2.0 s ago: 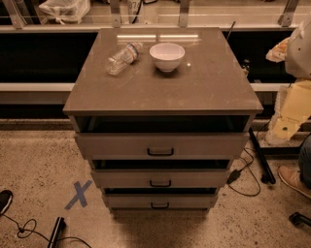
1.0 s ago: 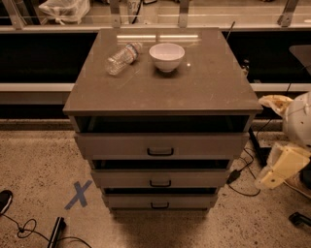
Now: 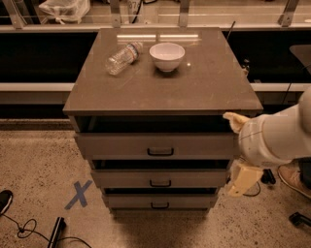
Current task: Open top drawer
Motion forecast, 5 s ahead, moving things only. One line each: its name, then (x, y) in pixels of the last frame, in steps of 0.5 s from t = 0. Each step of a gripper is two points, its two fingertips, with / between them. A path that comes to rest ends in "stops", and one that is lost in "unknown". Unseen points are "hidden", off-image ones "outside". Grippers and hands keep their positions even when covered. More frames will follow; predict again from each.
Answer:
gray drawer with black handle: (161, 139) (161, 139) (161, 139) (161, 139) (161, 139) (161, 139) (161, 139) (161, 139) (161, 139) (161, 142) (162, 148)
robot gripper with yellow fingers: (225, 115)/(231, 194) (208, 120)/(214, 194) (209, 117)/(214, 190) (208, 123)/(217, 193) (206, 127)/(217, 193) (202, 127)/(214, 187) (198, 127)/(209, 183) (195, 129)/(203, 178) (193, 131)/(197, 167) (193, 137)/(196, 167) (193, 147)/(199, 176)

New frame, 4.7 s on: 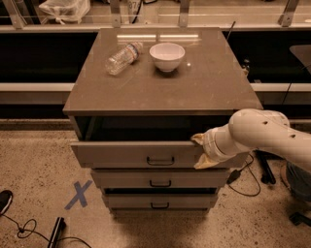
gray drawer with black handle: (161, 143) (162, 149) (162, 150) (162, 150) (162, 150) (162, 152) (162, 158) stops
robot gripper with yellow fingers: (192, 139)/(196, 168) (193, 144)/(200, 179) (194, 134)/(204, 186) (194, 128)/(206, 187) (193, 139)/(204, 186) (195, 155)/(205, 187) (203, 168)/(215, 195) (207, 143)/(234, 197) (205, 136)/(224, 181) (201, 142)/(207, 159) (199, 152)/(201, 158)

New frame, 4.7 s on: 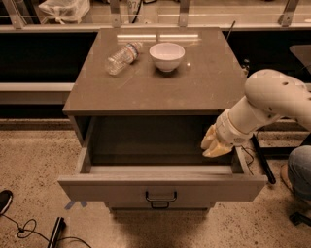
gray drawer with black handle: (162, 161) (162, 161) (162, 161) (162, 161) (163, 163) (163, 166) (163, 169) (163, 172) stops
robot gripper with yellow fingers: (202, 146)/(205, 155) (197, 155)/(199, 160) (192, 161)/(194, 165) (186, 165)/(188, 169) (186, 170)/(188, 175) (189, 176)/(191, 181) (191, 183)/(193, 187) (190, 186)/(193, 191) (191, 183)/(194, 189) (196, 170)/(199, 176) (203, 155)/(205, 160)

